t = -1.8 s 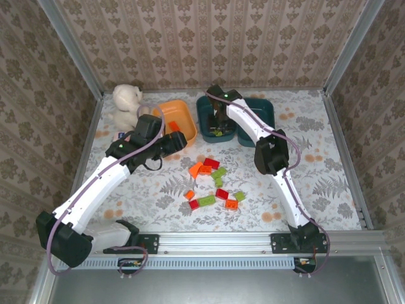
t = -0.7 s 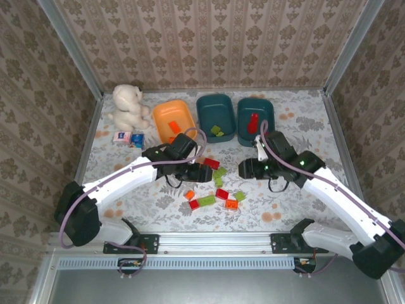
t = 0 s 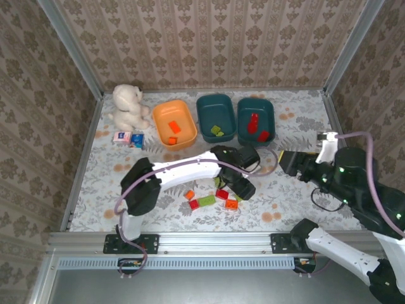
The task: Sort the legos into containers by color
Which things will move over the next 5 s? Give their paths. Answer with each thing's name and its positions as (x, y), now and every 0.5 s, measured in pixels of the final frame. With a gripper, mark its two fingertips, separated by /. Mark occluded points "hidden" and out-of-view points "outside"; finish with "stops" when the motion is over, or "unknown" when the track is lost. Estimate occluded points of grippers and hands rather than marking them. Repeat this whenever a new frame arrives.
small green lego brick: (239, 196) hidden hidden hidden hidden hidden hidden (227, 128) stops
robot's left gripper: (235, 184)/(247, 195) (234, 190)/(243, 203) (234, 191)/(241, 201) (231, 172)/(236, 176) (219, 114)/(225, 115) (222, 129)/(228, 129) (220, 131)/(231, 132) (195, 114)/(209, 110) (132, 161)/(146, 150) (124, 176)/(138, 165) (126, 177)/(139, 165)
robot's right gripper: (280, 152)/(294, 154) (286, 154)/(301, 157) (283, 153)/(298, 156) (279, 152)/(294, 154) (262, 145)/(277, 148) (261, 142)/(276, 146) (260, 143)/(275, 147) (229, 161)/(244, 157) (194, 212)/(204, 201) (188, 211)/(199, 201) (188, 209)/(197, 202)

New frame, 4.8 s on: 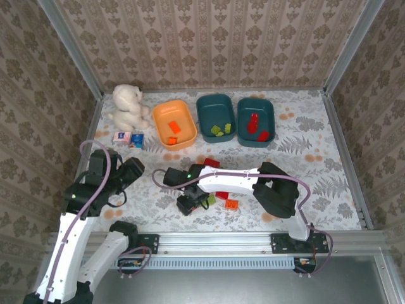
small red lego brick: (194, 205) (194, 205) (194, 205) hidden hidden hidden hidden (249, 129) (247, 133) stops
robot's left gripper: (125, 177)/(138, 166) (126, 176)/(139, 165) (127, 175)/(140, 164) (127, 175)/(140, 164) (128, 174)/(141, 163) (135, 168)/(148, 157) (170, 151)/(184, 145) (175, 144)/(188, 138) (176, 144)/(189, 138) (185, 147)/(200, 146) (222, 184)/(229, 198)
robot's right gripper: (187, 210)/(198, 201) (187, 209)/(196, 201) (188, 206)/(198, 197) (188, 208)/(196, 200) (189, 209)/(195, 203) (191, 187)/(197, 183) (246, 119)/(253, 119) (245, 126)/(251, 127) (243, 133)/(250, 135) (241, 128)/(252, 131) (252, 143)/(265, 147)

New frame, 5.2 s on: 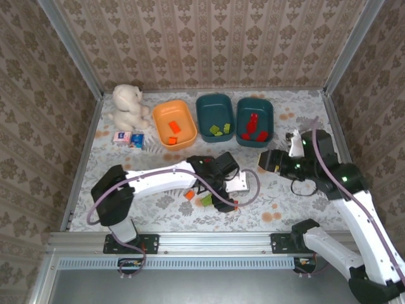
rectangular orange lego brick: (232, 204) (232, 204) hidden hidden hidden (180, 132) (181, 134) (182, 136) stops
robot's left gripper: (228, 192)/(231, 208) (235, 198)/(233, 215) (237, 196)/(236, 212) (235, 200)/(235, 208) (238, 165)/(241, 172) (186, 126)/(192, 129) (182, 129)/(189, 130) (179, 132)/(191, 134) (171, 115)/(187, 115) (153, 140)/(170, 136) (136, 158)/(153, 153)
robot's right gripper: (259, 160)/(272, 165) (266, 167)/(279, 172) (264, 165)/(278, 172) (263, 164)/(277, 171) (267, 147)/(280, 152) (239, 141)/(251, 146) (225, 149)/(238, 152) (224, 150)/(237, 153) (215, 164)/(229, 162) (215, 171)/(229, 167) (215, 170)/(228, 166)

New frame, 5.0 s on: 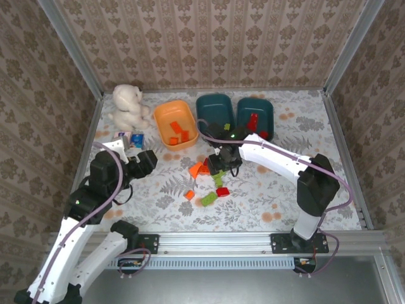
small green lego brick: (218, 182) (218, 182) (219, 183) hidden hidden hidden (211, 129) (209, 128) stops
robot's left gripper: (136, 158)/(153, 153) (137, 160)/(154, 154) (139, 159)/(156, 154) (149, 155)/(165, 150) (159, 142)/(175, 136) (160, 141)/(176, 135) (160, 142)/(175, 136) (158, 142)/(174, 136) (155, 151)/(171, 146) (164, 160)/(180, 159) (167, 172)/(182, 172)
robot's right gripper: (215, 170)/(228, 166) (215, 181)/(225, 179) (216, 186)/(223, 184) (216, 170)/(221, 169) (210, 112)/(215, 113) (211, 118)/(216, 118) (208, 125)/(213, 126) (204, 123)/(214, 124) (202, 136)/(214, 133) (226, 169)/(237, 165) (221, 173)/(233, 169)

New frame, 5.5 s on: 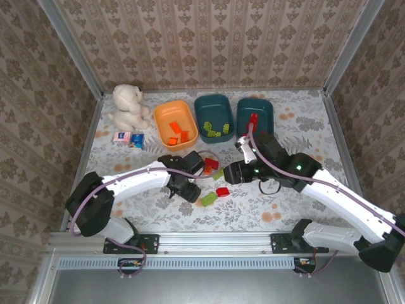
robot's left gripper: (179, 188)/(192, 197) (184, 191)/(194, 198) (187, 193)/(193, 197) (184, 159)/(190, 161) (171, 120)/(176, 121) (168, 127)/(174, 128) (165, 131)/(173, 133) (167, 120)/(181, 122) (160, 126)/(178, 122) (157, 159)/(172, 158) (153, 165)/(169, 165)
robot's right gripper: (224, 174)/(236, 170) (232, 168)/(244, 166) (232, 168)/(243, 166) (231, 163)/(242, 162) (222, 156)/(234, 155) (220, 154)/(233, 153) (221, 153)/(233, 153) (225, 159)/(238, 158) (220, 169)/(233, 173) (221, 181)/(234, 193) (217, 180)/(226, 195)

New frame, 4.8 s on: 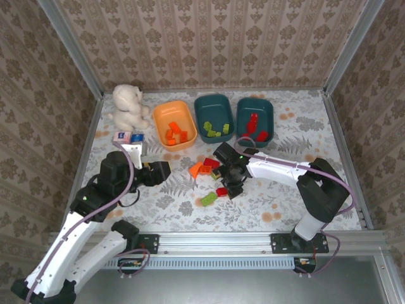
rectangular red lego brick: (222, 192) (222, 191) (220, 186) hidden (260, 122) (261, 124) (261, 124) hidden (262, 124) stops
robot's left gripper: (153, 165)/(169, 165) (154, 165)/(170, 164) (156, 161)/(172, 161) (182, 128)/(197, 126) (192, 113)/(207, 110) (192, 113)/(206, 110) (186, 118)/(201, 115) (176, 153)/(191, 155) (193, 182)/(205, 192) (201, 192)/(211, 205) (205, 194)/(212, 205)
robot's right gripper: (218, 179)/(228, 194) (218, 185)/(224, 198) (220, 185)/(223, 191) (255, 118)/(261, 122) (261, 121)/(267, 123) (260, 124)/(265, 126) (255, 120)/(267, 124) (240, 113)/(255, 116) (246, 164)/(259, 164) (254, 163)/(268, 164) (256, 163)/(270, 165)

